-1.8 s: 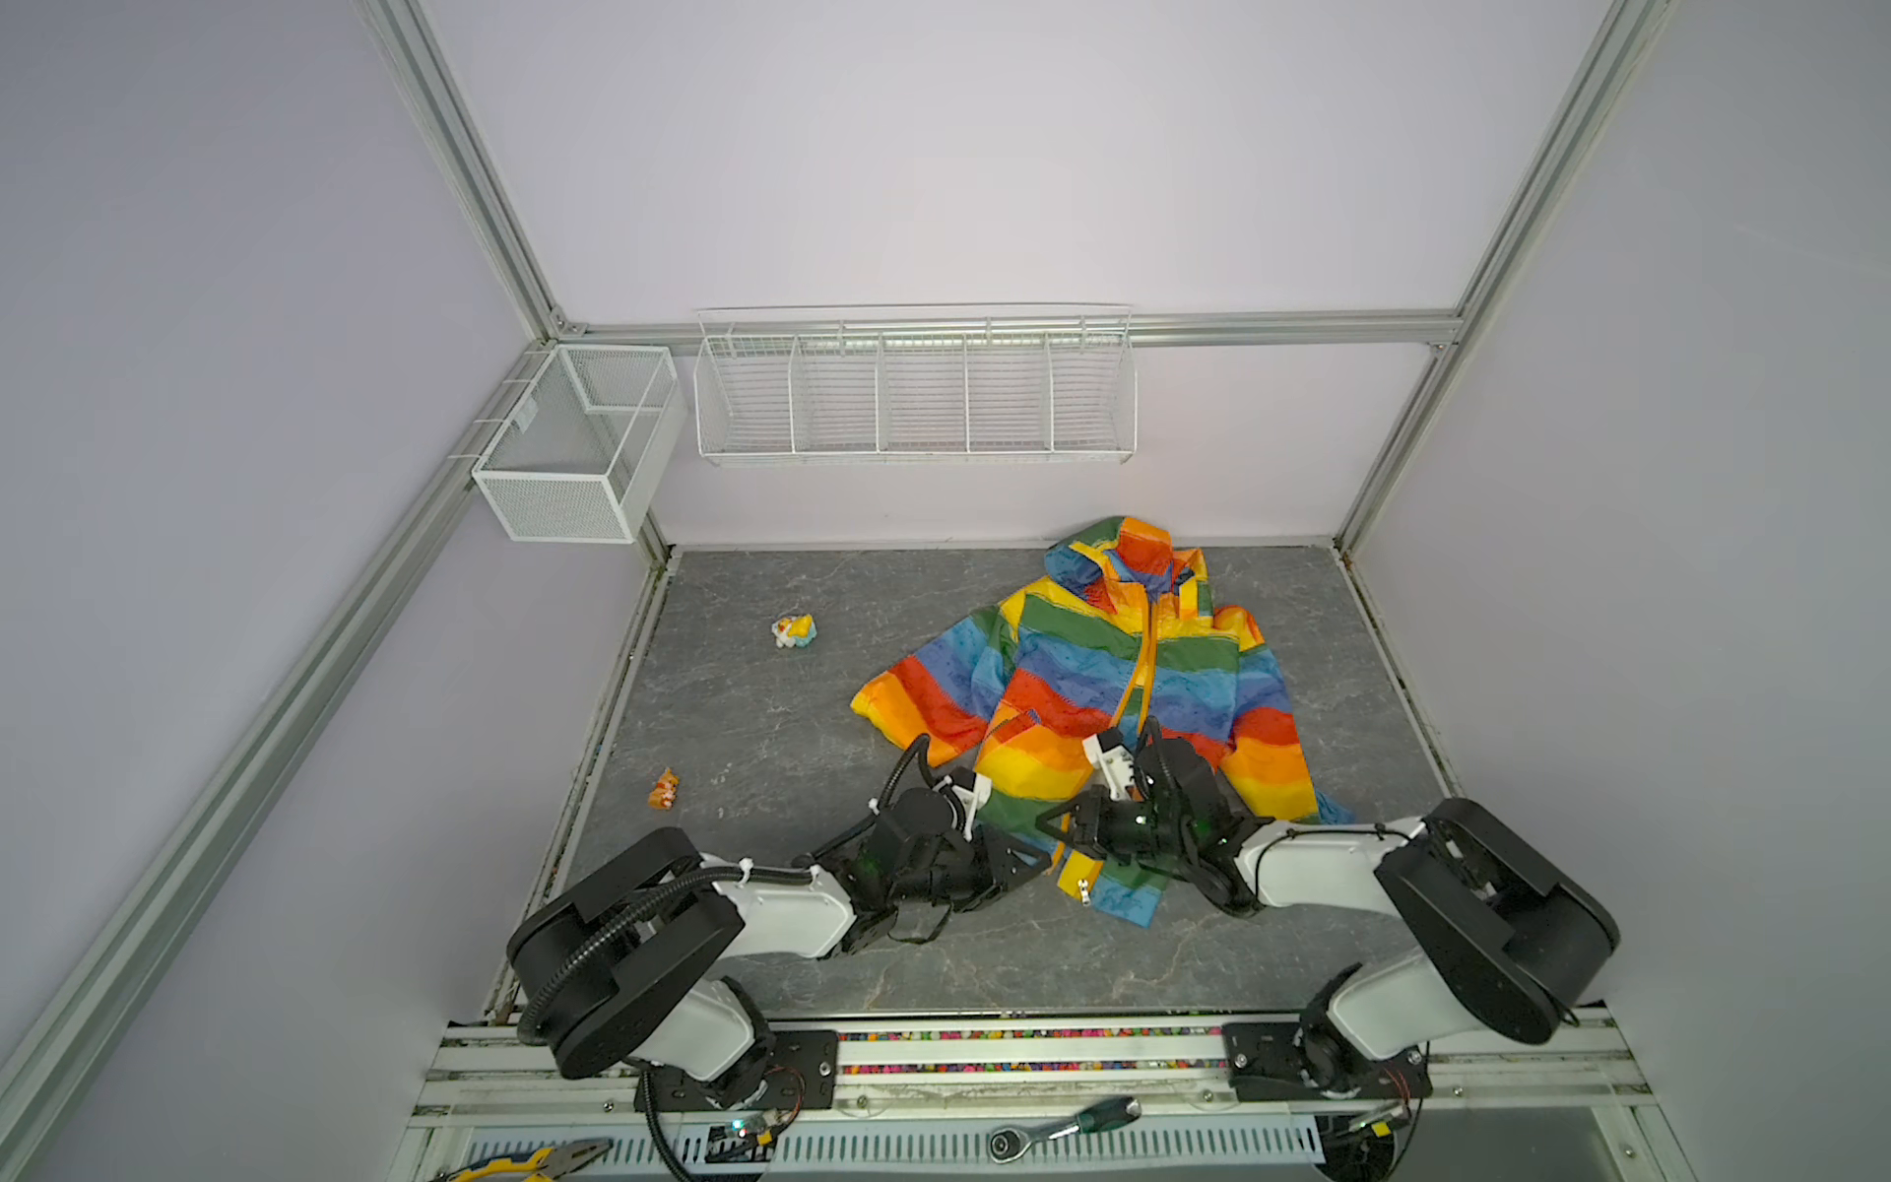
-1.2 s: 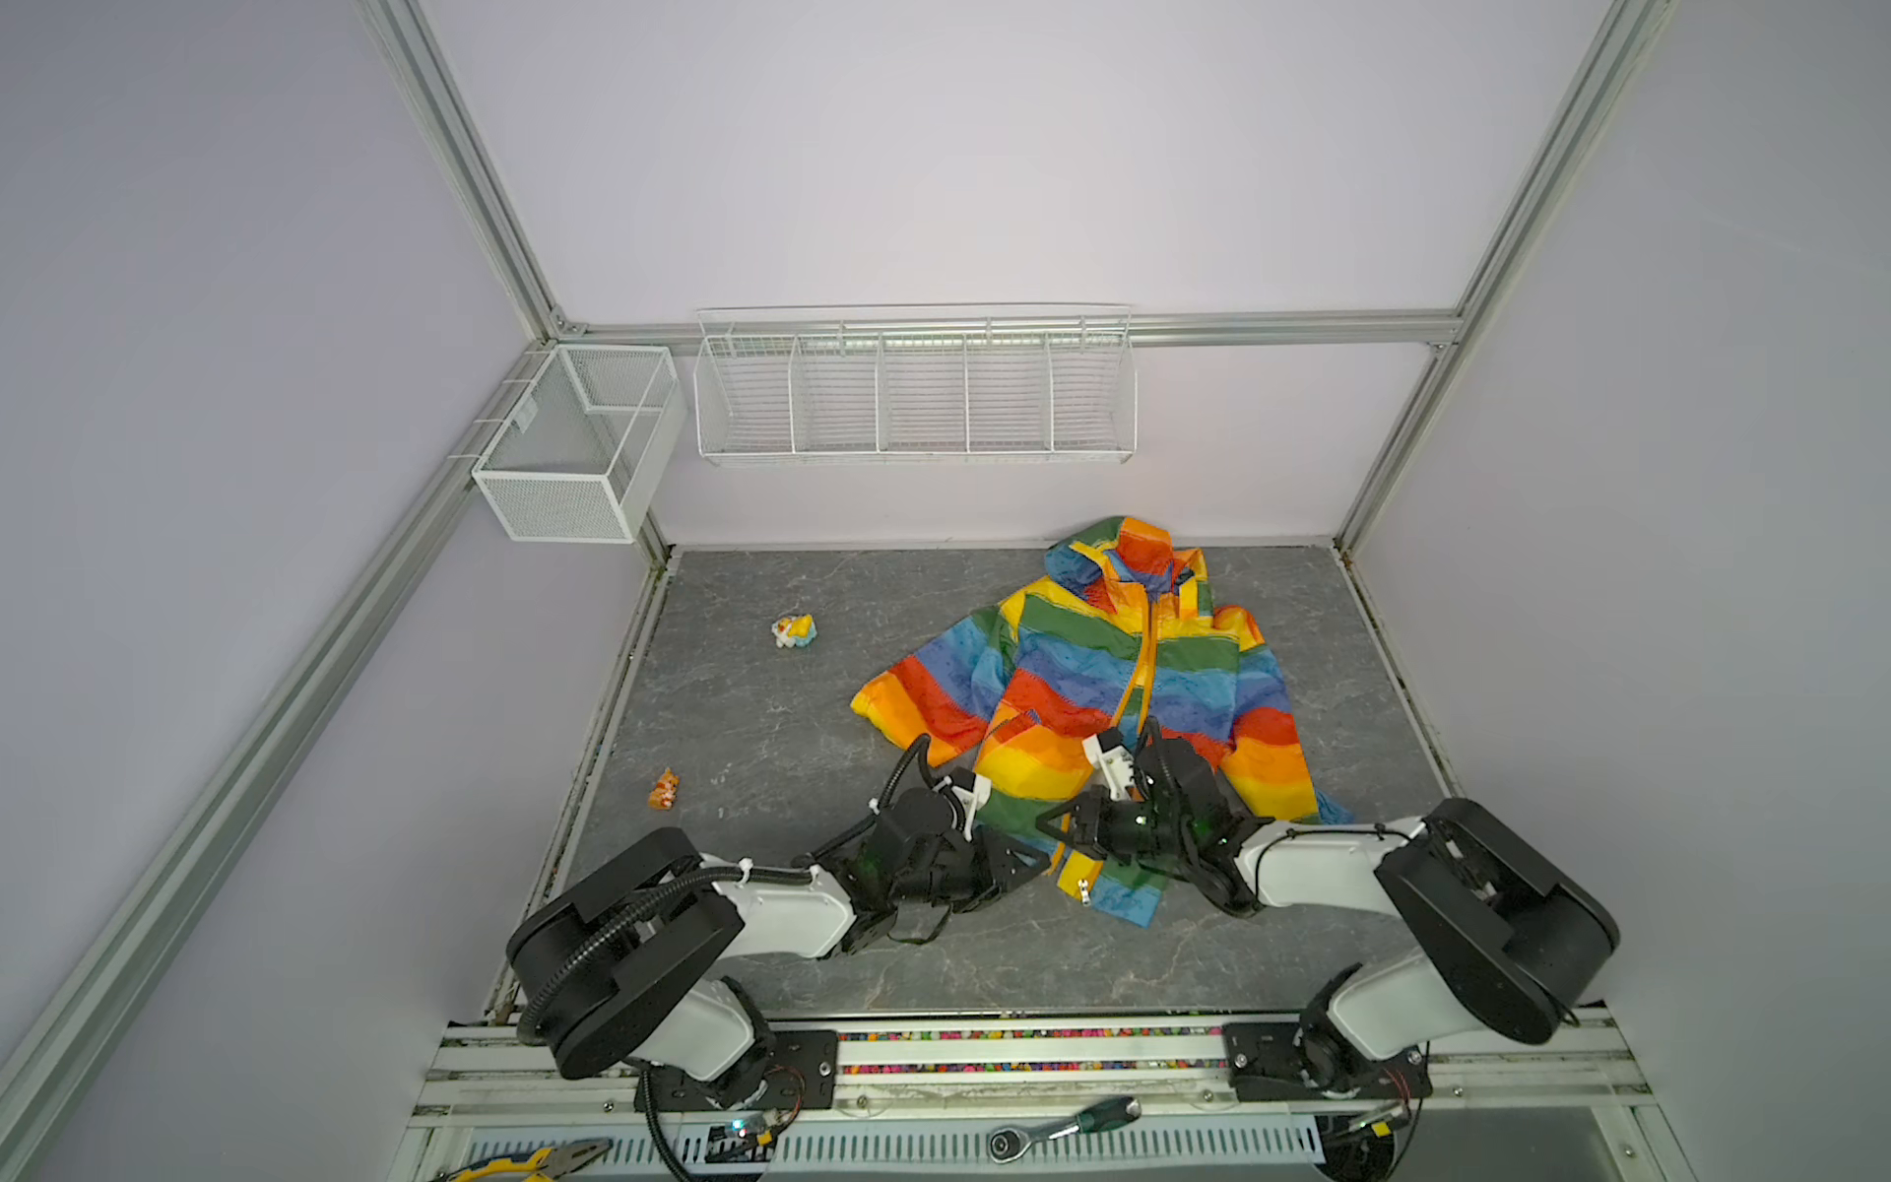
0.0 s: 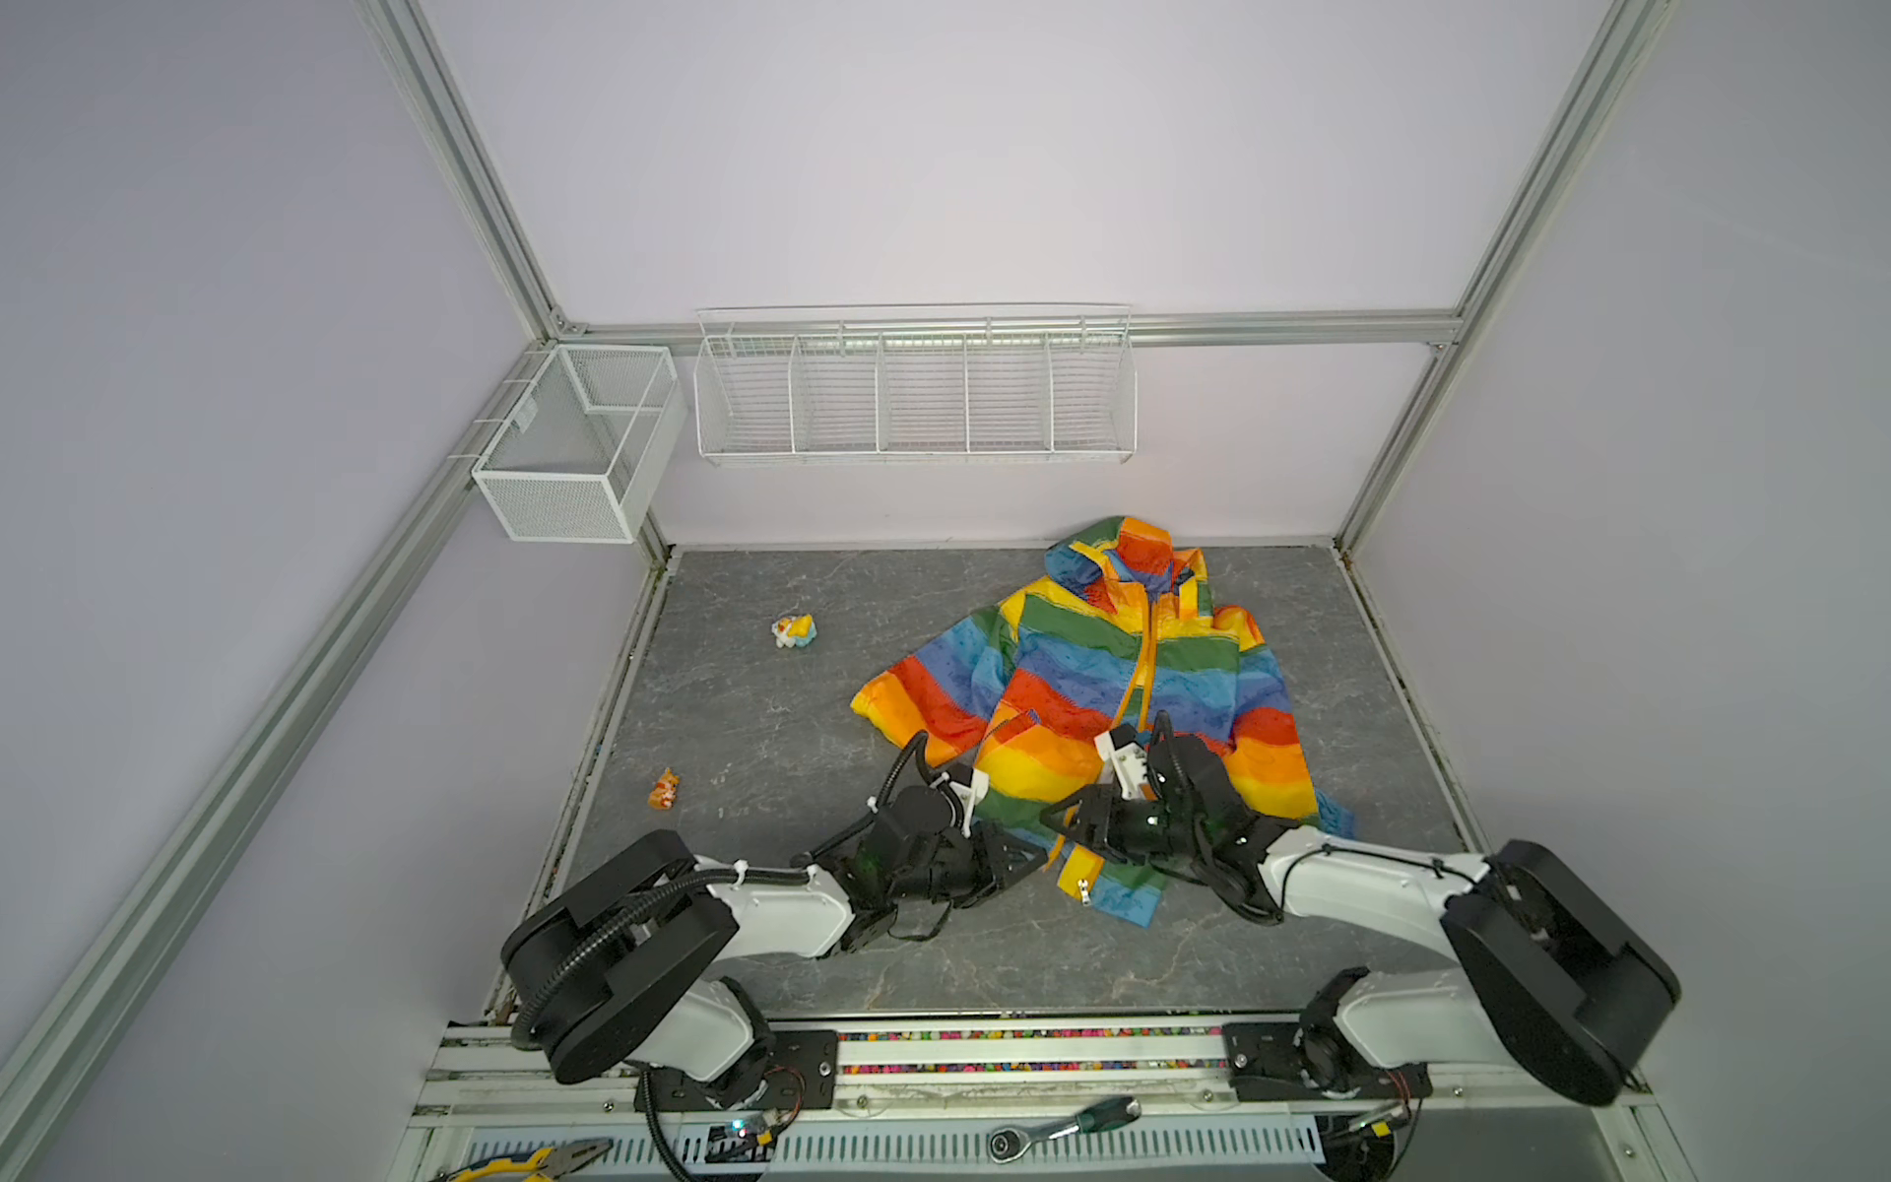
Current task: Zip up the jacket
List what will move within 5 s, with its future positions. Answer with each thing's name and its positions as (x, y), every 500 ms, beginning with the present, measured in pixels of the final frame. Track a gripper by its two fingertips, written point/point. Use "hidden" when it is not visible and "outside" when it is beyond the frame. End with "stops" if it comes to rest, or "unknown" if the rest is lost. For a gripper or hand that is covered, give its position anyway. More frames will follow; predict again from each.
robot's left gripper: (1043, 859)/(1044, 858) (1012, 827)/(1014, 827) (1000, 786)/(1002, 786) (971, 758)/(973, 758) (974, 785)/(976, 784) (987, 791)/(989, 791) (987, 799)/(989, 799) (990, 803)/(992, 803) (992, 806)/(994, 806) (1011, 810)/(1013, 810) (1075, 810)/(1076, 810)
robot's right gripper: (1041, 816)/(1058, 827) (1113, 847)/(1159, 868) (1134, 886)/(1171, 904) (1164, 834)/(1165, 835) (1145, 688)/(1146, 689) (1137, 771)/(1142, 773) (1134, 790)/(1169, 808) (1144, 836)/(1190, 863) (1129, 873)/(1172, 900) (1118, 850)/(1150, 869) (1123, 857)/(1141, 867)

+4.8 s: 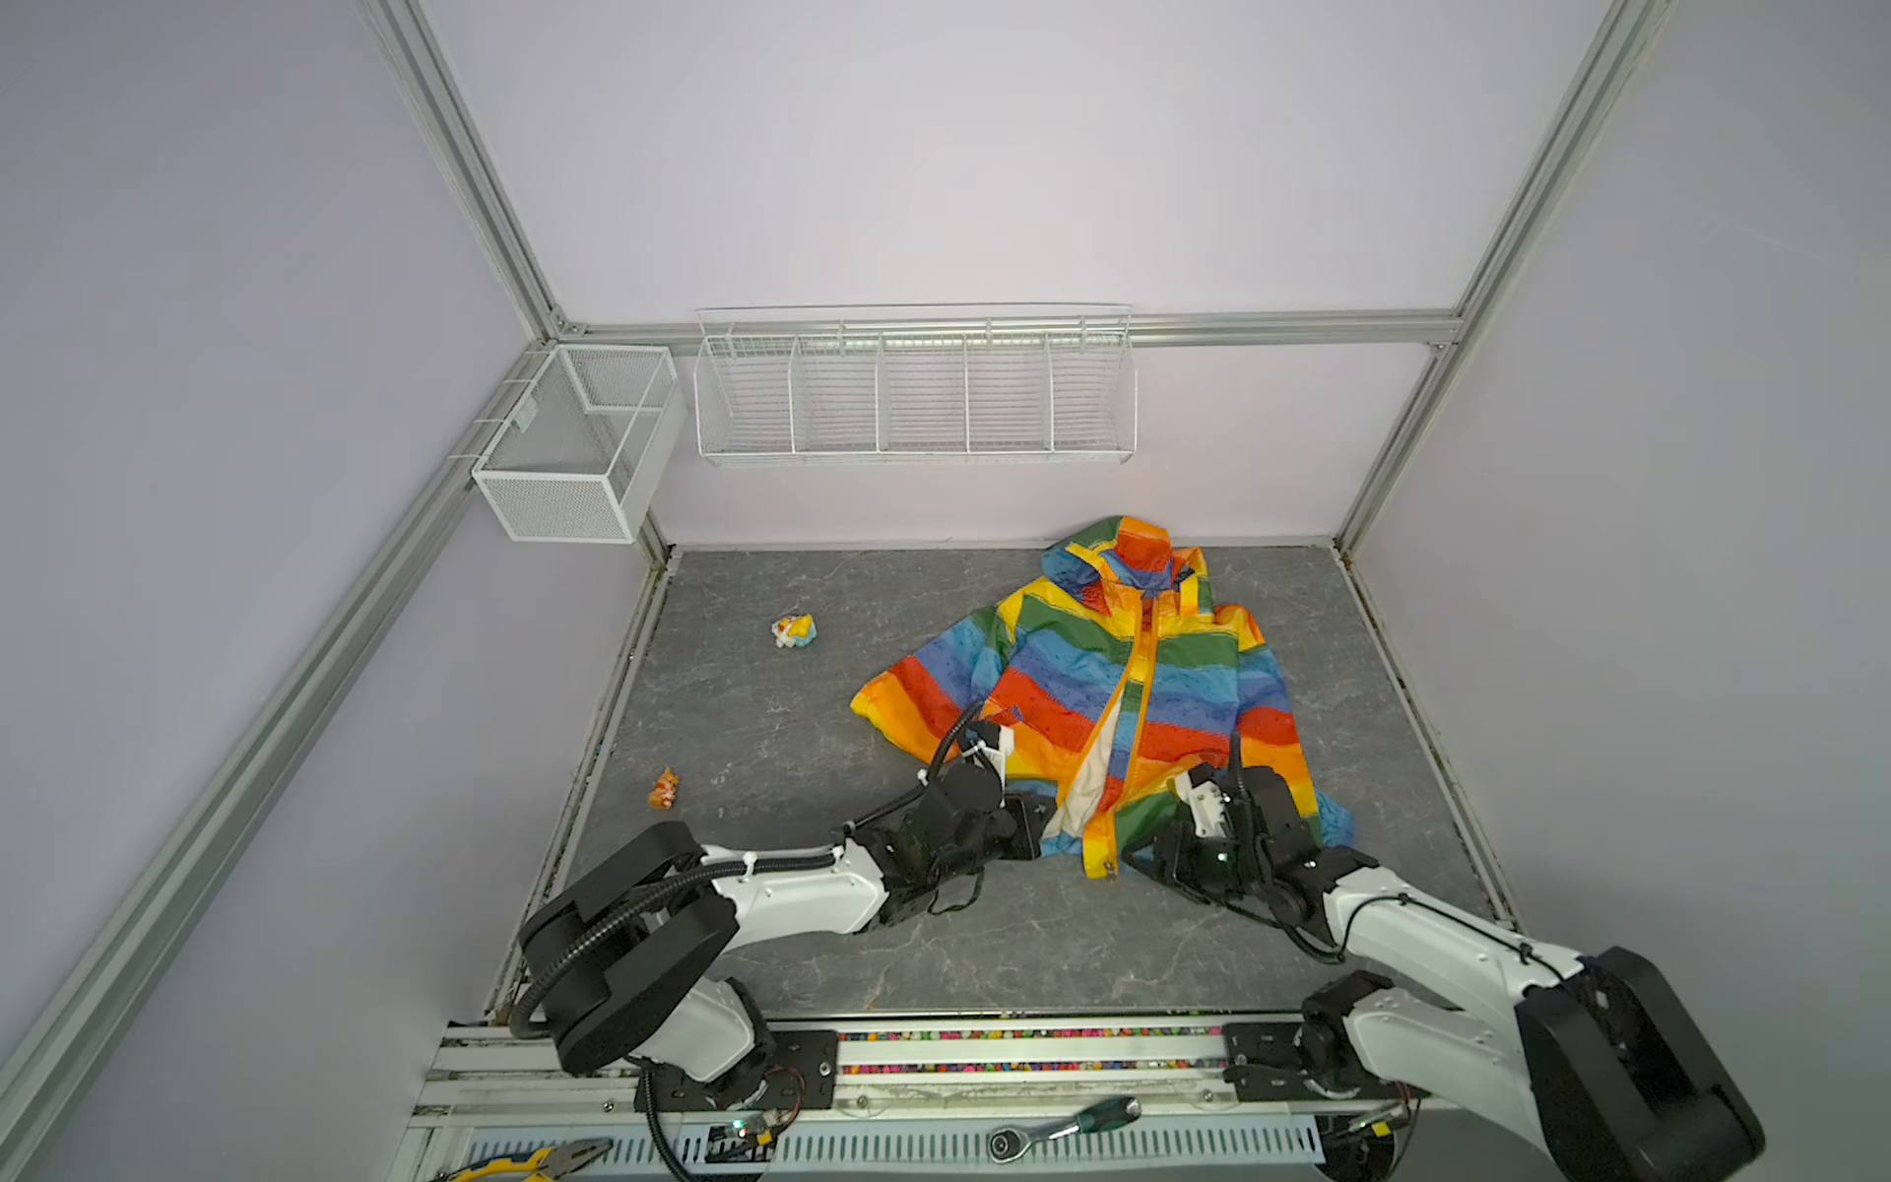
robot's left gripper: (1053, 806)/(1054, 806) (1096, 821)/(1097, 821) (1096, 834)/(1098, 834) (1095, 834)/(1097, 834) (1095, 833)/(1097, 833) (1092, 831)/(1094, 830) (1091, 827)/(1093, 827) (1090, 826)/(1092, 826) (1088, 826)/(1090, 826) (1065, 767)/(1066, 767) (1035, 715)/(1037, 716)
robot's right gripper: (1123, 855)/(1143, 867) (1123, 857)/(1140, 866) (1121, 861)/(1141, 871) (1101, 874)/(1119, 882) (1097, 865)/(1119, 875) (1107, 870)/(1120, 875) (1108, 875)/(1118, 879) (1108, 881)/(1116, 884) (1110, 884)/(1111, 884) (1105, 800)/(1107, 800) (1078, 745)/(1080, 745)

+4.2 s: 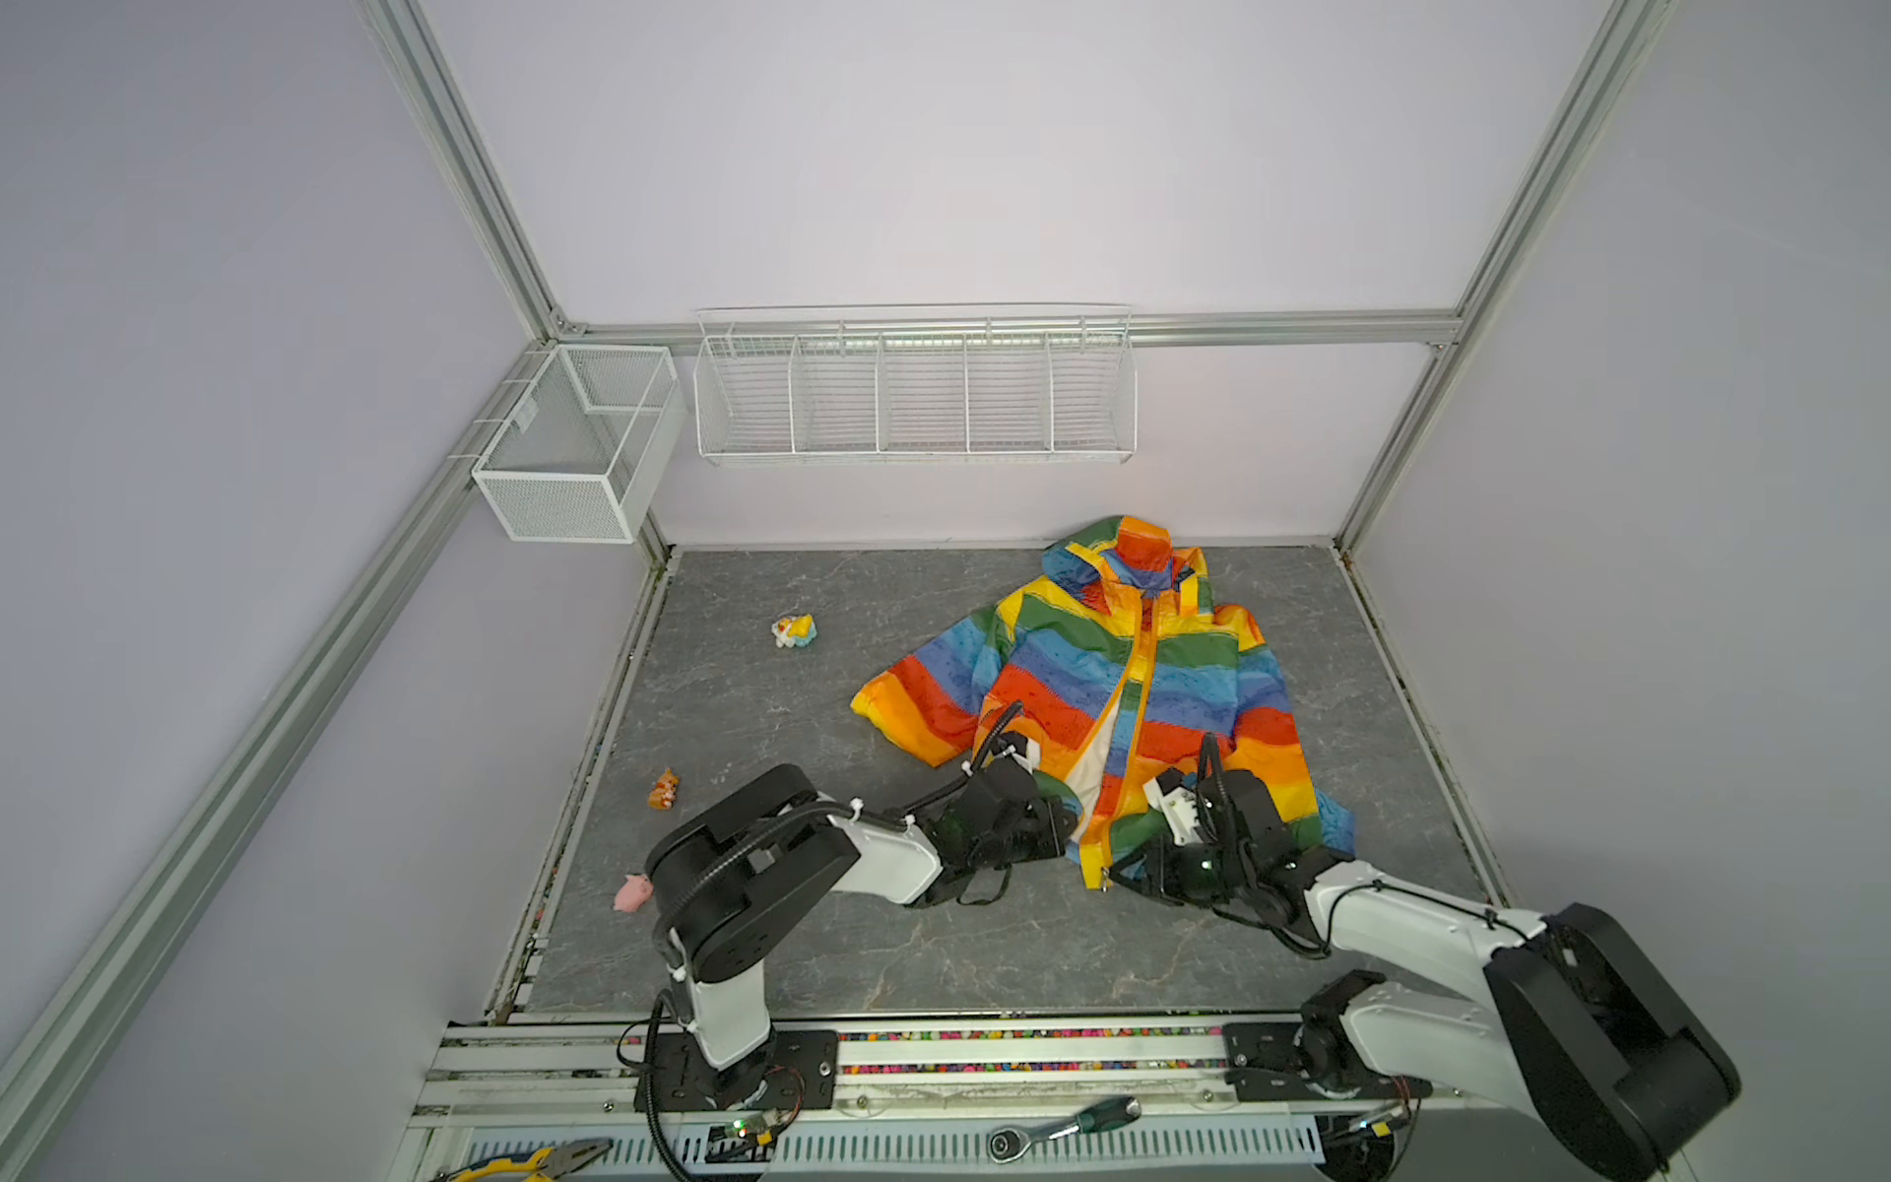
robot's left gripper: (1074, 821)/(1075, 820) (1052, 745)/(1054, 745) (1027, 707)/(1029, 708) (1026, 698)/(1027, 699) (1047, 669)/(1048, 670) (1057, 657)/(1058, 657) stops
robot's right gripper: (1110, 873)/(1111, 873) (1104, 760)/(1105, 760) (1073, 749)/(1075, 749) (1073, 724)/(1074, 725) (1080, 694)/(1081, 694) (1082, 684)/(1083, 684) stops

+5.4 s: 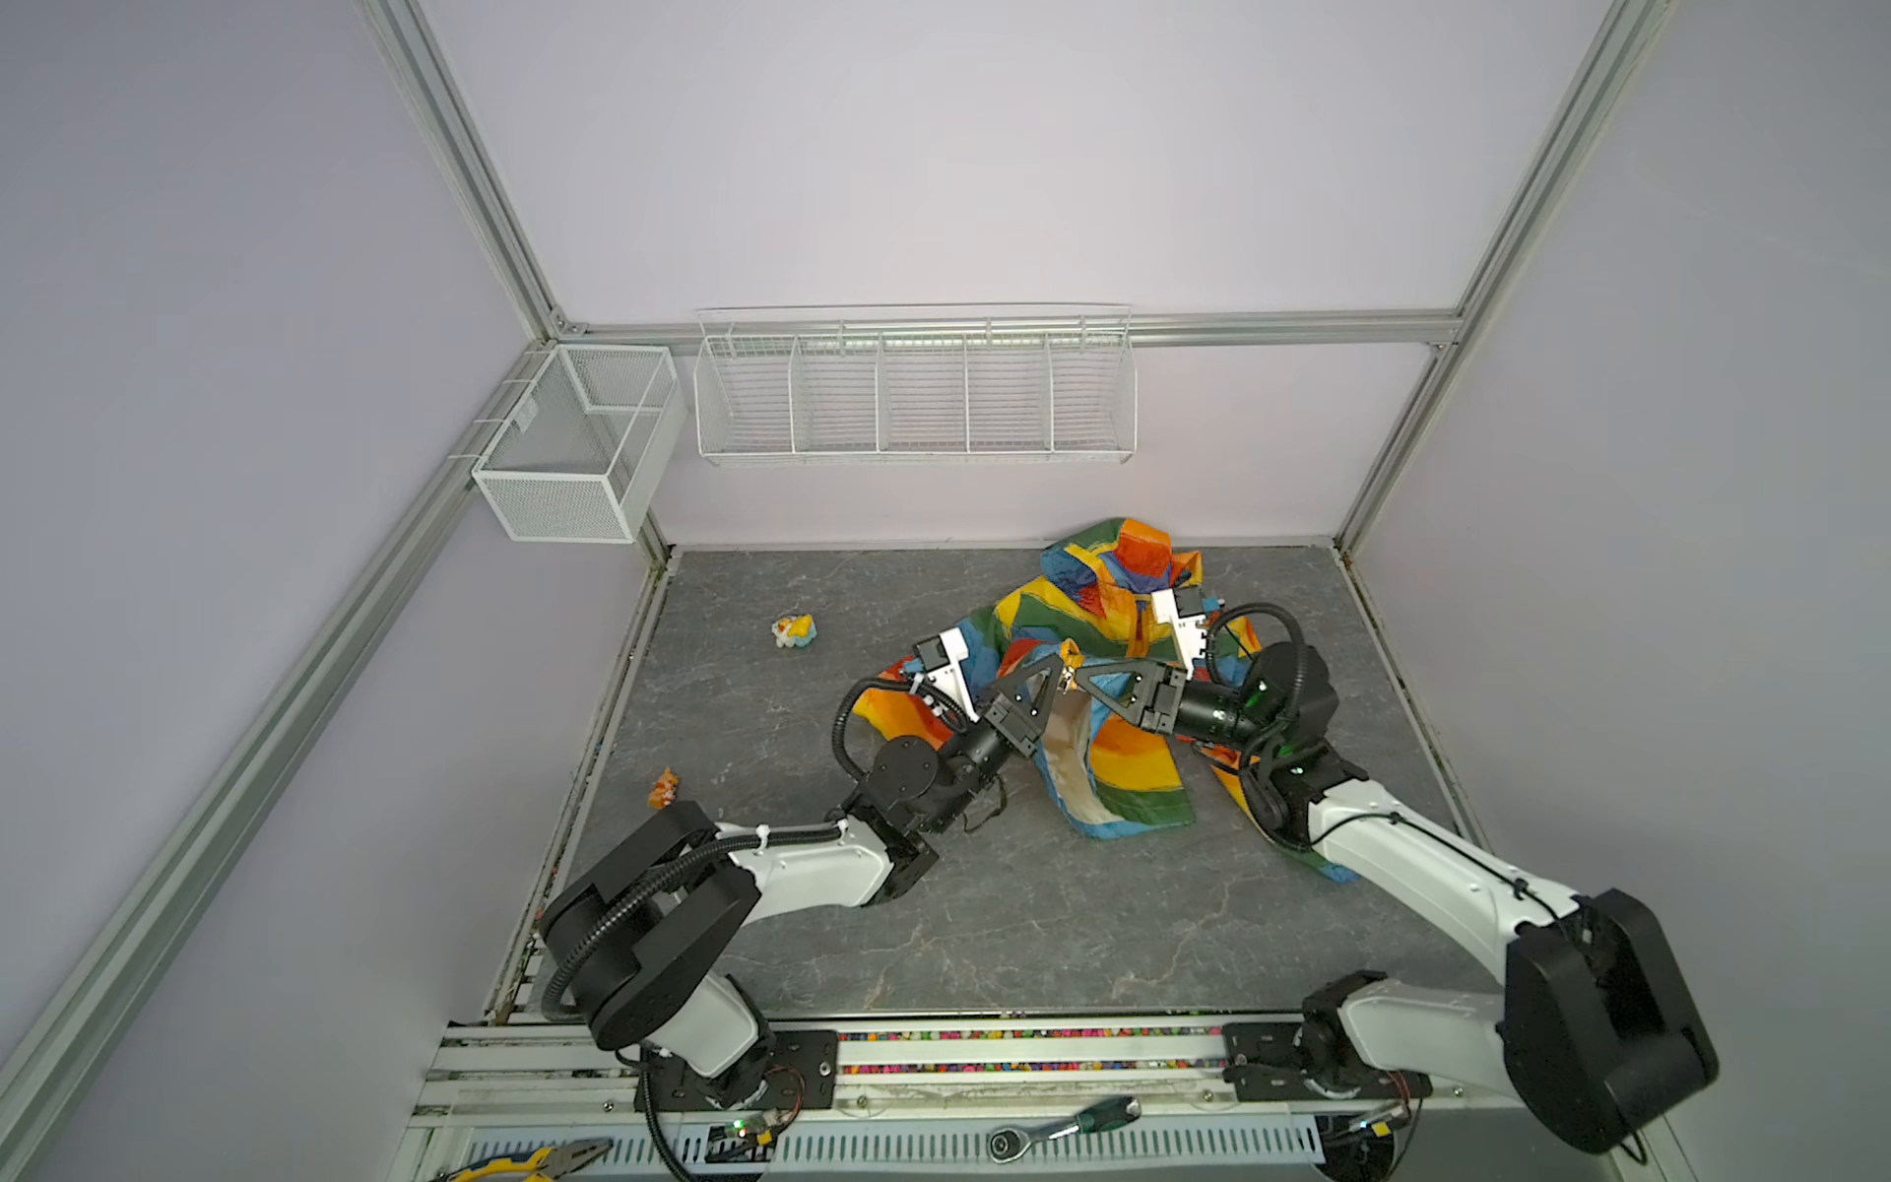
robot's left gripper: (1060, 662)/(1061, 662) (1061, 657)/(1061, 657) (1067, 657)/(1068, 657) (1072, 650)/(1073, 650) (1073, 659)/(1074, 658) (1070, 667)/(1071, 667) (1064, 689)/(1065, 688) (1049, 712)/(1050, 712) (1049, 710)/(1050, 709) (1042, 731)/(1044, 731) (1019, 743)/(1020, 742)
robot's right gripper: (1075, 673)/(1075, 673) (1074, 666)/(1074, 666) (1083, 662)/(1083, 662) (1081, 656)/(1081, 656) (1088, 653)/(1088, 653) (1086, 660)/(1086, 660) (1077, 681)/(1078, 681) (1063, 701)/(1063, 702) (1061, 696)/(1061, 697) (1055, 712)/(1056, 714) (1080, 721)/(1102, 741)

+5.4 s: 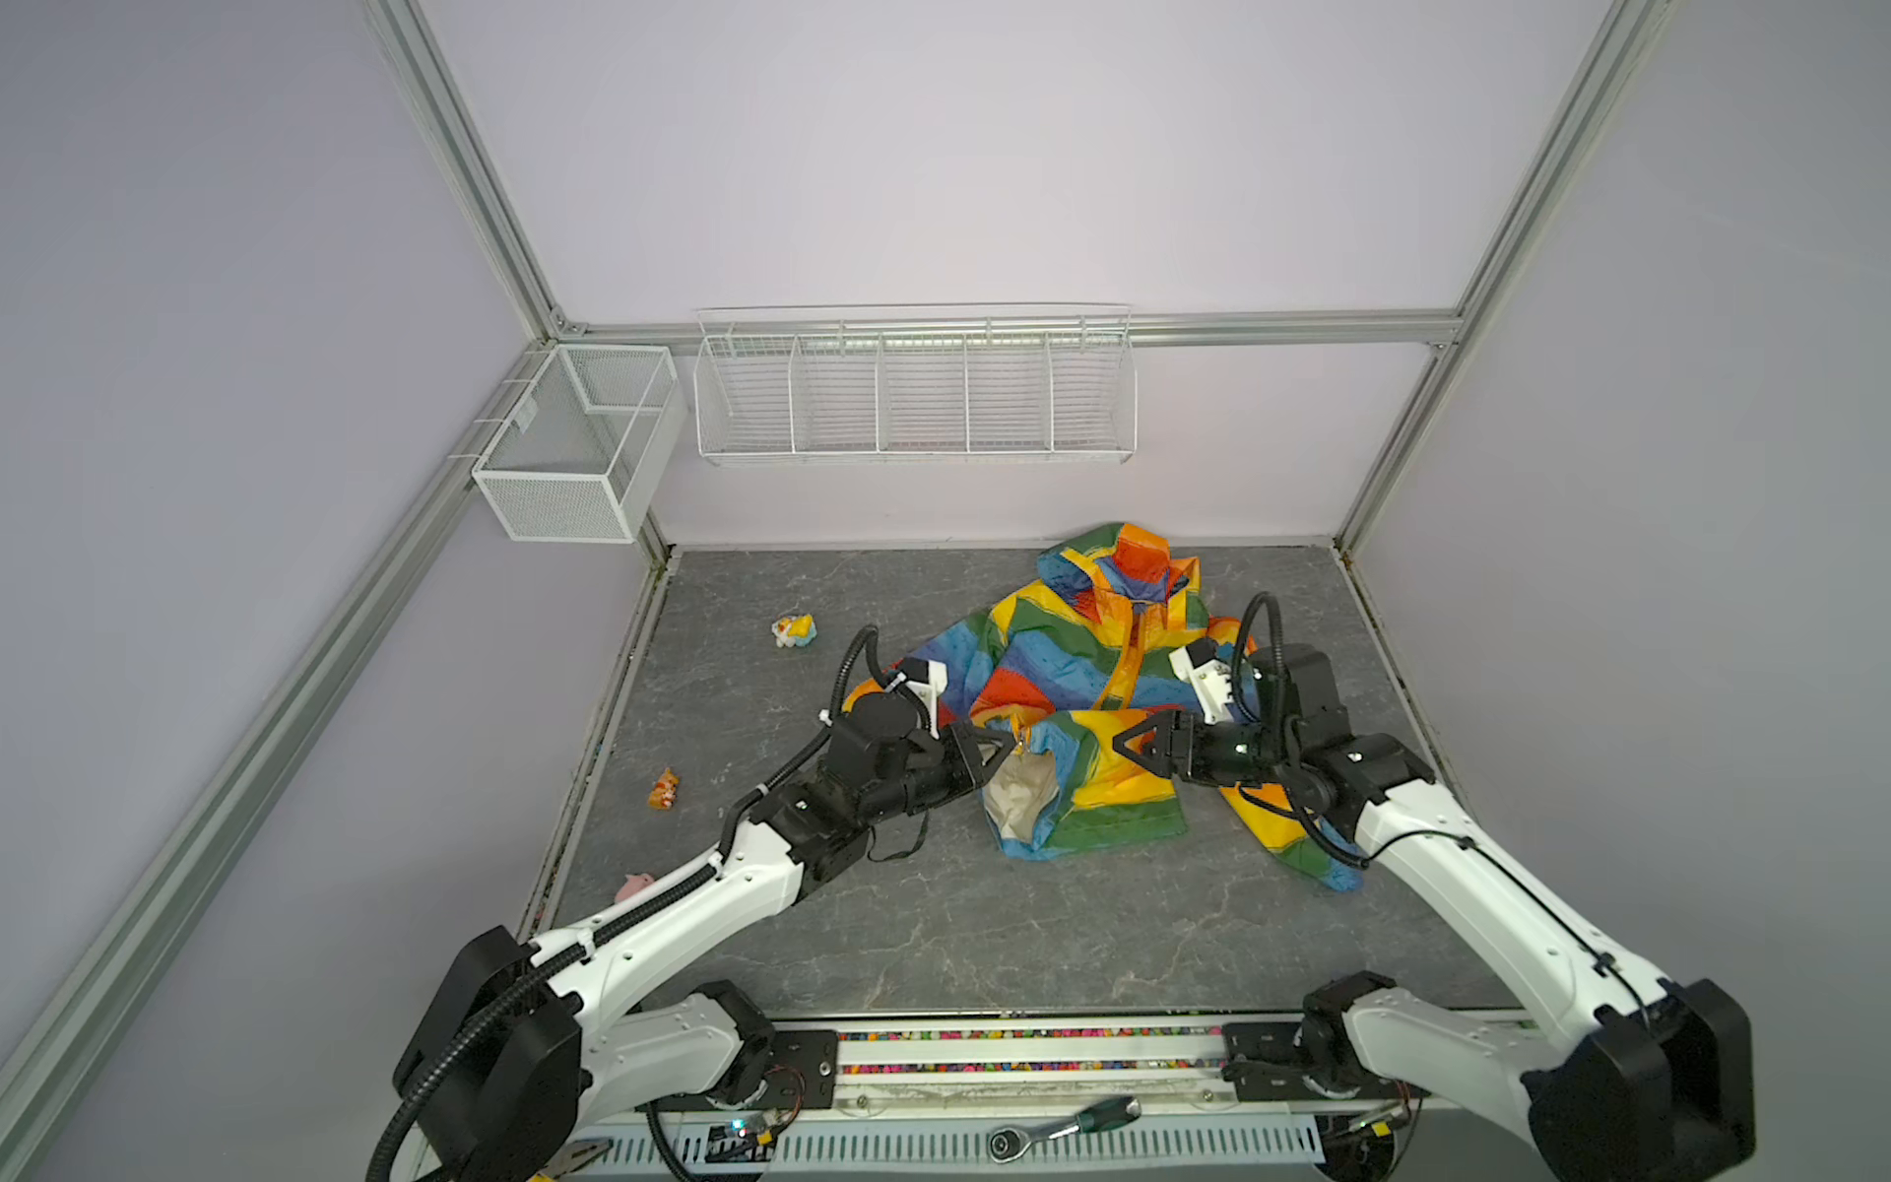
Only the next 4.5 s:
robot's right gripper: (1112, 743)/(1141, 750) (1042, 743)/(1063, 730) (1021, 745)/(1038, 735) (1024, 759)/(1038, 752) (1025, 755)/(1034, 751) stops

